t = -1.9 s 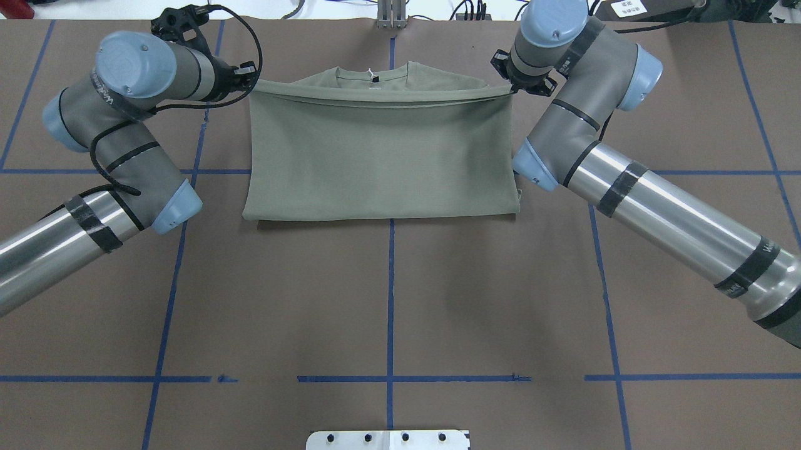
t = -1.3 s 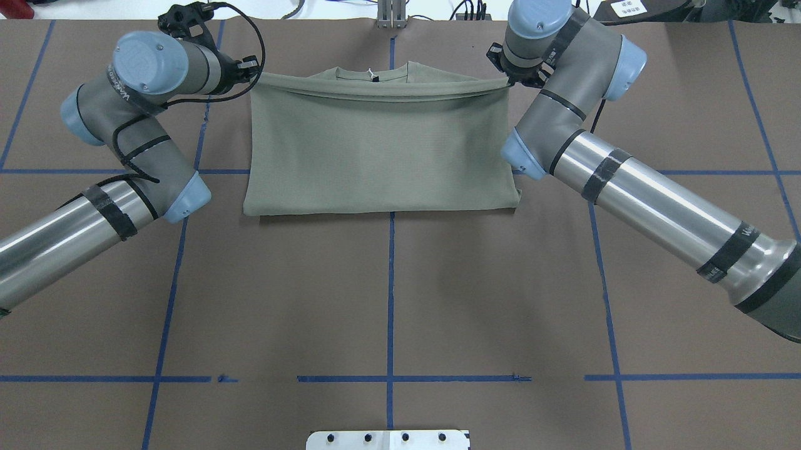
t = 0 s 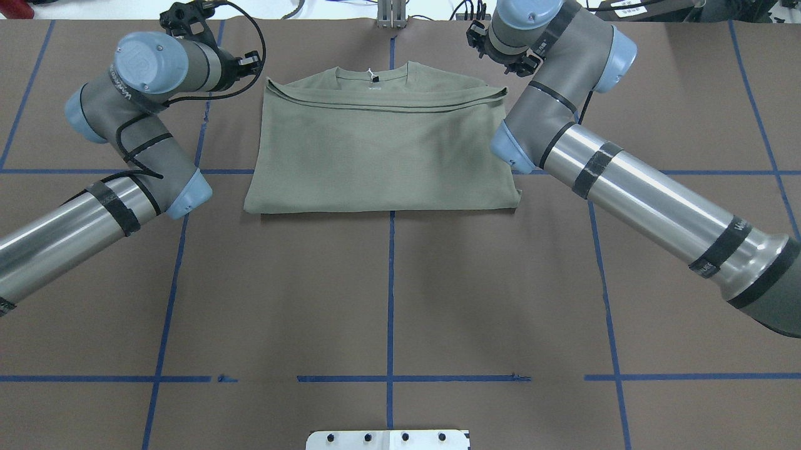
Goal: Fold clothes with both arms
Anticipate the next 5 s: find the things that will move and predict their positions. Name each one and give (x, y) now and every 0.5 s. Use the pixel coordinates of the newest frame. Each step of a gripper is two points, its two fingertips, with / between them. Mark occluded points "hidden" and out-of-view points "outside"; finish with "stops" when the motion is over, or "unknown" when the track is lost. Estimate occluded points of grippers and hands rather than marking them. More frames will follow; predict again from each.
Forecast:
olive green T-shirt: (383, 143) (383, 143) (383, 143) (383, 143) (383, 143) (383, 143) (390, 153) (401, 168) (439, 224) (458, 256) (459, 259)
robot's left gripper: (238, 75)/(256, 70) (238, 69)/(256, 63) (238, 79)/(256, 73) (237, 80)/(255, 74) (236, 81)/(255, 75) (236, 81)/(254, 75) (236, 81)/(254, 75) (242, 82)/(261, 77) (262, 107)/(279, 100) (288, 137)/(308, 126) (284, 197)/(306, 182)
robot's right gripper: (484, 57)/(508, 72) (498, 110)/(522, 129) (511, 167)/(533, 192) (505, 187)/(524, 210) (507, 185)/(525, 208) (502, 180)/(520, 202) (509, 189)/(510, 191) (519, 221)/(520, 222) (541, 331)/(542, 332) (540, 386)/(560, 401) (532, 300)/(578, 343)

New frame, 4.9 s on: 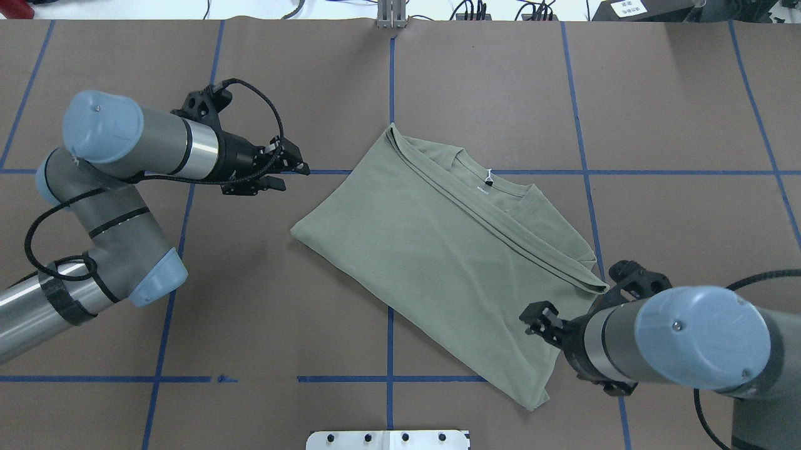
olive green T-shirt: (459, 259) (459, 259) (459, 259) (459, 259) (423, 238) (392, 217) (383, 202) (374, 188) stops
robot's left gripper: (286, 181)/(308, 167) (287, 228)/(309, 213) (289, 239)/(311, 226) (296, 243)/(309, 235) (279, 197)/(280, 197) (269, 111)/(269, 111) (292, 62)/(294, 61) (279, 83)/(298, 75) (259, 103)/(279, 94) (244, 111)/(264, 103) (233, 117)/(254, 108)
robot's right gripper: (533, 335)/(576, 372) (534, 209)/(575, 252) (526, 179)/(567, 218) (526, 177)/(567, 216) (526, 178)/(567, 217) (523, 181)/(564, 220) (502, 192)/(545, 228) (471, 204)/(518, 231) (456, 257)/(503, 245) (435, 284)/(471, 258) (426, 303)/(458, 276)

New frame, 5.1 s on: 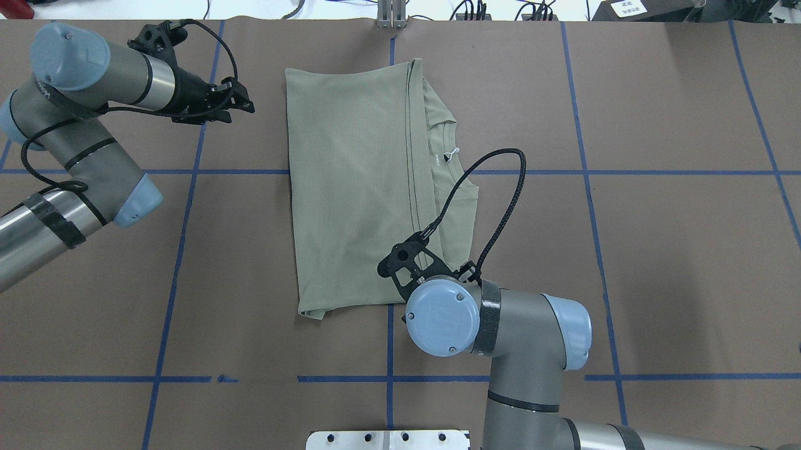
olive green T-shirt: (374, 188) (374, 188) (379, 192) (384, 197) stops
robot's left gripper: (232, 118)/(253, 109) (232, 117)/(254, 108) (234, 116)/(255, 106) (239, 115)/(260, 104) (245, 110)/(267, 98) stops
robot's right gripper: (426, 303)/(456, 278) (439, 291)/(440, 290) (442, 287)/(443, 287) (487, 297)/(487, 297) (488, 305)/(492, 304) (471, 289)/(502, 285) (460, 265)/(489, 277) (454, 256)/(485, 277) (454, 256)/(488, 280) (454, 260)/(485, 283) (458, 267)/(481, 283)

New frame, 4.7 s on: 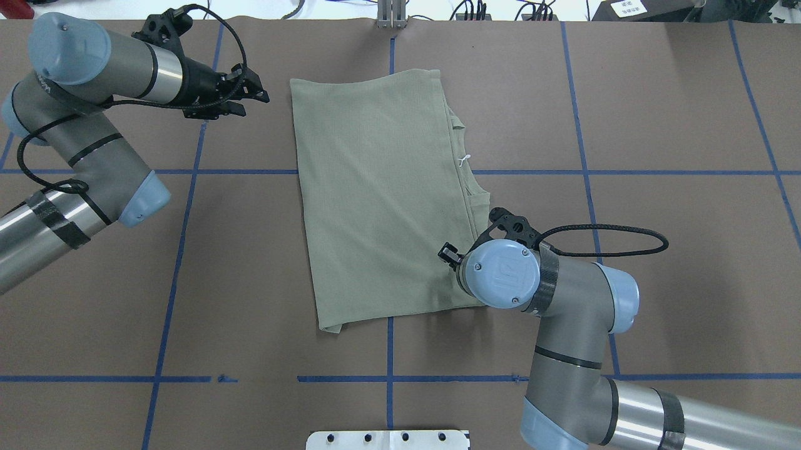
olive green T-shirt: (387, 200) (386, 200) (386, 201) (387, 205) (390, 214) (395, 222) stops
robot's left gripper: (246, 111)/(268, 98) (246, 111)/(268, 99) (245, 112)/(266, 100) (258, 127)/(279, 112) (286, 184)/(307, 165) (305, 240)/(328, 220) (320, 287)/(343, 268) (301, 314)/(330, 290) (296, 338)/(325, 317) (301, 354)/(327, 336) (306, 354)/(329, 338)
robot's right gripper: (455, 263)/(485, 285) (467, 275)/(470, 278) (460, 274)/(463, 276) (455, 278)/(458, 281) (457, 296)/(460, 299) (462, 305)/(465, 308) stops

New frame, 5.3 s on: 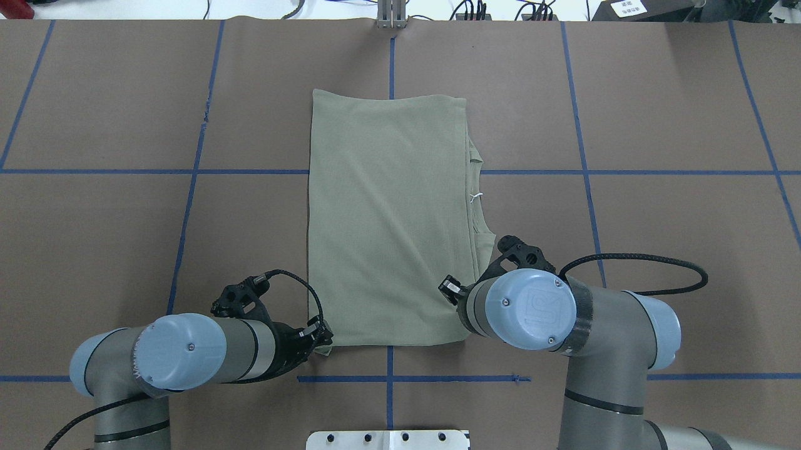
olive green T-shirt: (396, 222) (396, 222) (396, 223) (400, 232) (403, 236) (403, 199) (403, 194) (403, 188) (402, 181) stops
robot's left gripper: (306, 354)/(329, 338) (312, 347)/(323, 340) (319, 339)/(320, 338) (322, 344)/(324, 342) (327, 298)/(329, 296) (313, 196)/(315, 195) (320, 157)/(322, 156) (324, 131)/(325, 130) (294, 93)/(312, 85) (273, 91)/(296, 84) (247, 88)/(270, 83)
robot's right gripper: (462, 308)/(465, 310) (463, 308)/(466, 310) (462, 308)/(465, 311) (462, 326)/(465, 329) (471, 290)/(474, 294) (469, 207)/(472, 210) (458, 162)/(460, 165) (455, 135)/(458, 138) (469, 73)/(501, 94) (497, 65)/(537, 85) (457, 109)/(487, 125)

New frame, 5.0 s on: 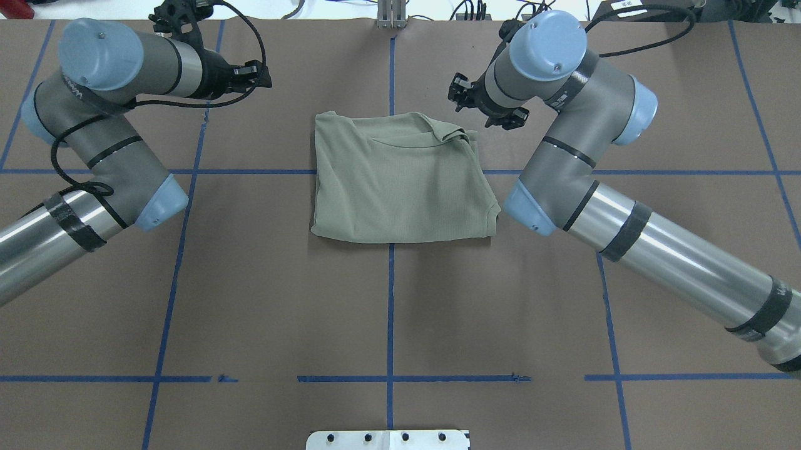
robot's left gripper: (247, 88)/(270, 83) (234, 91)/(259, 87) (232, 93)/(258, 89) (233, 92)/(259, 88) (222, 98)/(247, 94) (152, 100)/(177, 102) (51, 114)/(80, 124) outside outside outside outside
robot's right gripper: (456, 110)/(485, 126) (433, 168)/(433, 168) (441, 149)/(441, 149) (472, 87)/(472, 87) (523, 60)/(523, 60) (653, 73)/(654, 73) (741, 97)/(776, 97) outside outside outside outside

